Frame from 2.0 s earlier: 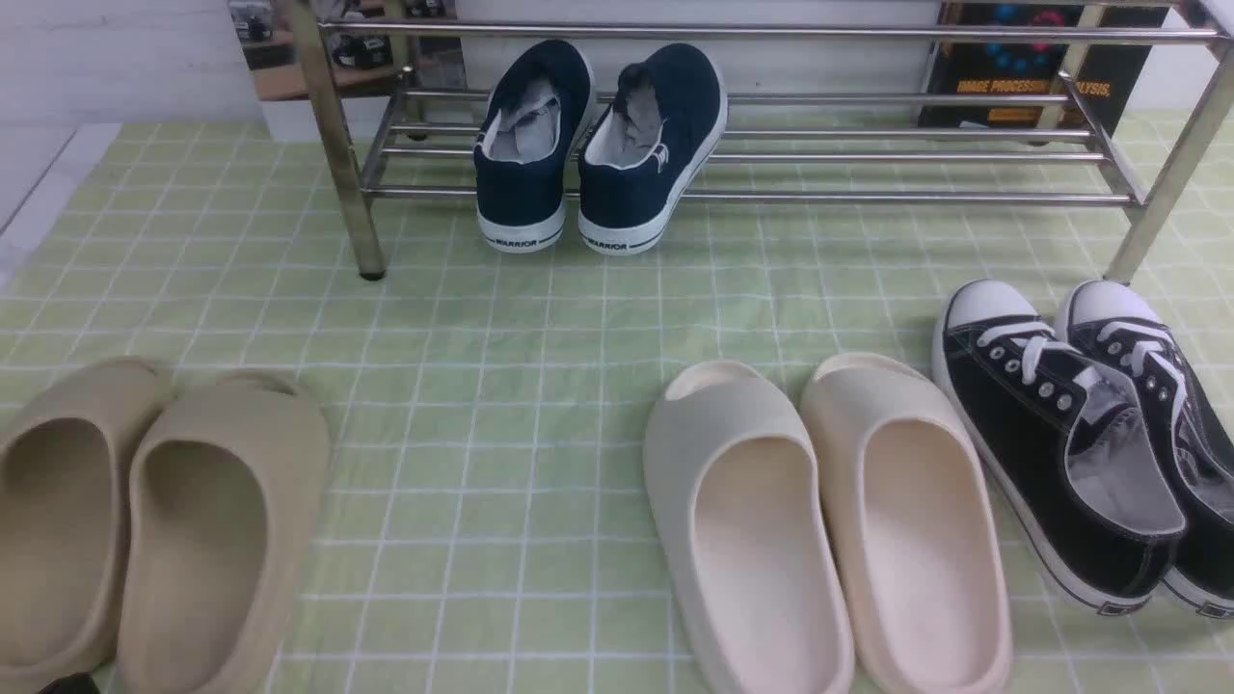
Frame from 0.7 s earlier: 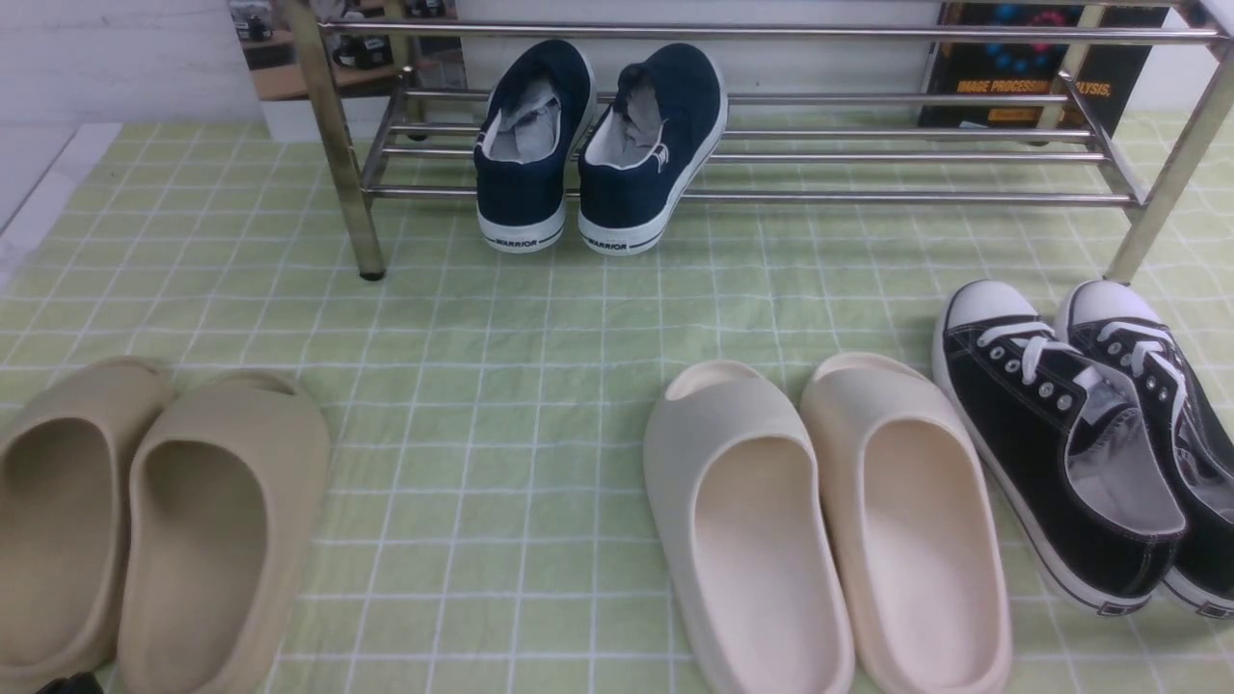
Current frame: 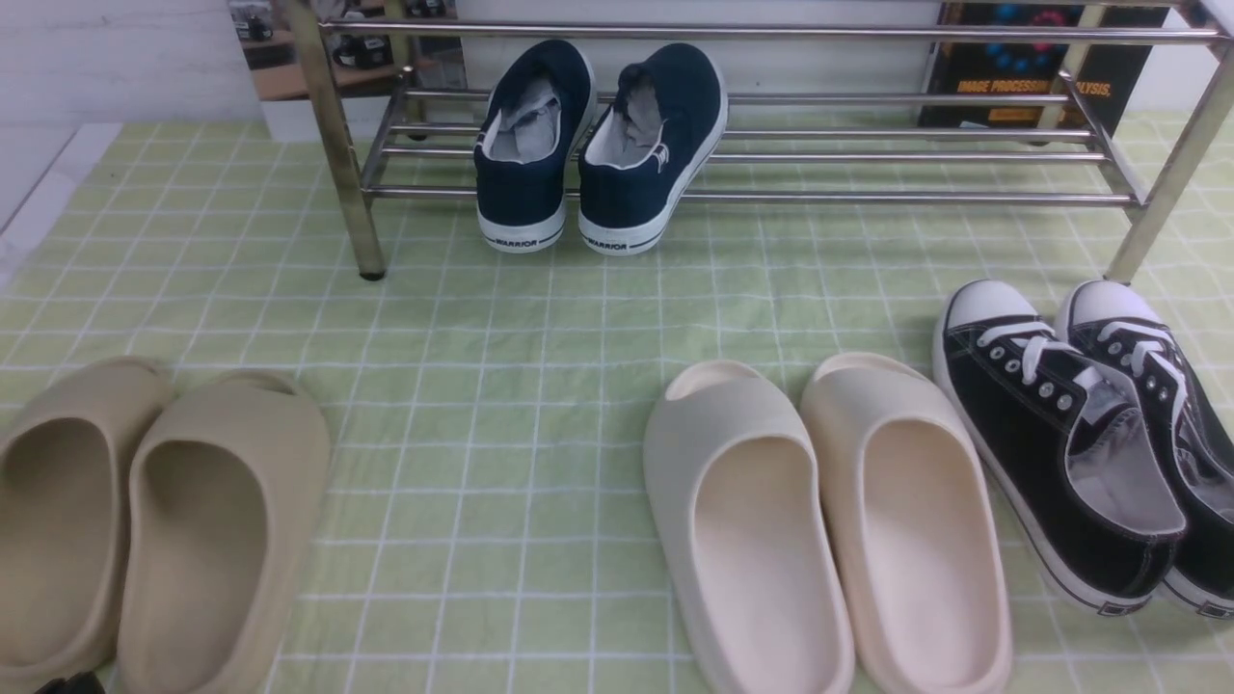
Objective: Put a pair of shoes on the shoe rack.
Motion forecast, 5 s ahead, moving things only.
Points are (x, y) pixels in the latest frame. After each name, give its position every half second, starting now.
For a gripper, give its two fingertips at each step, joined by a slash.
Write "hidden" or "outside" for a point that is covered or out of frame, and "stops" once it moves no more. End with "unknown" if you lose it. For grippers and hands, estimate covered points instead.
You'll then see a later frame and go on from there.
black lace-up sneaker: (1059, 443) (1059, 443) (1059, 443) (1062, 418) (1069, 362) (1071, 306) (1004, 243) (946, 180) (887, 158) stops
robot's right gripper: outside outside outside (1073, 536)/(1150, 507) (1073, 523)/(1075, 522) (1062, 354)/(1064, 353) (971, 293)/(974, 292) (947, 219)/(949, 218) (898, 200)/(900, 199) (880, 174)/(907, 159) (984, 216)/(1058, 188)

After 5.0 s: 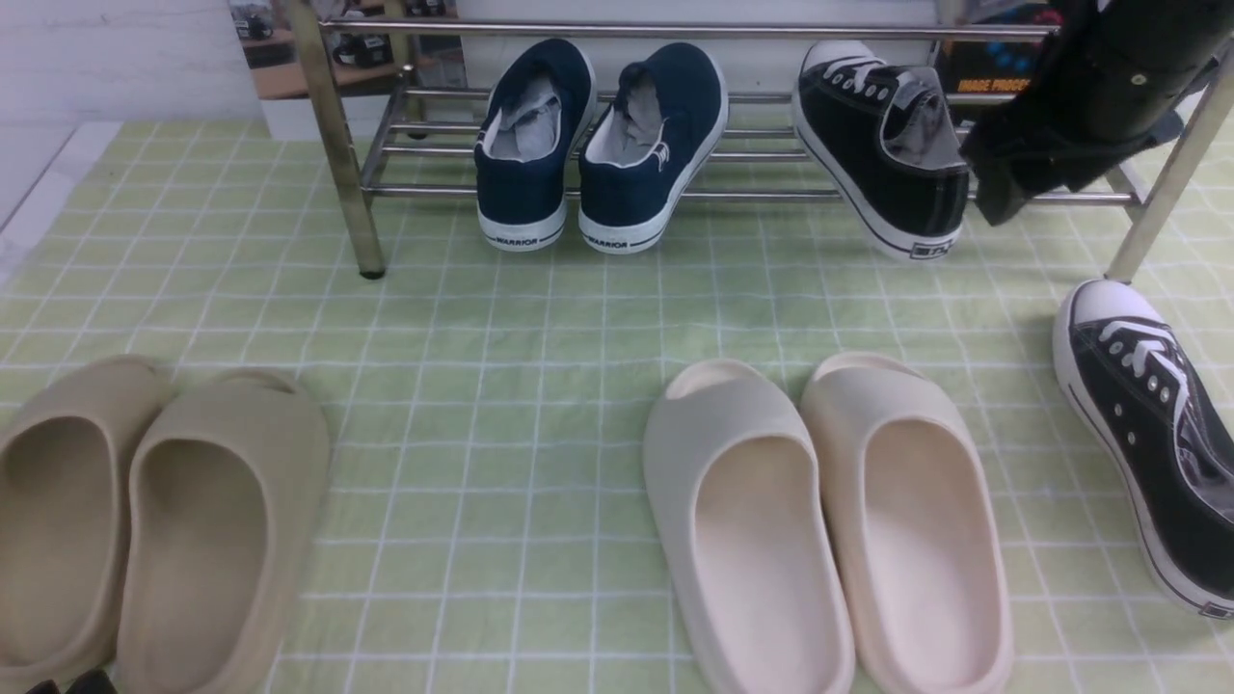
black lace-up sneaker: (1165, 443) (1165, 443) (1165, 443) (1184, 434) (1126, 260) (1051, 172) (1012, 155) (1003, 148) stops
robot's right gripper: (982, 214)/(1055, 185) (1140, 481)/(1201, 458) (1169, 542)/(1227, 534) (1180, 499)/(1184, 498) (1119, 321)/(1122, 320) (1051, 232)/(1054, 230) (1004, 215)/(1006, 213) (981, 192)/(992, 186) (1053, 143)/(1105, 125) outside outside

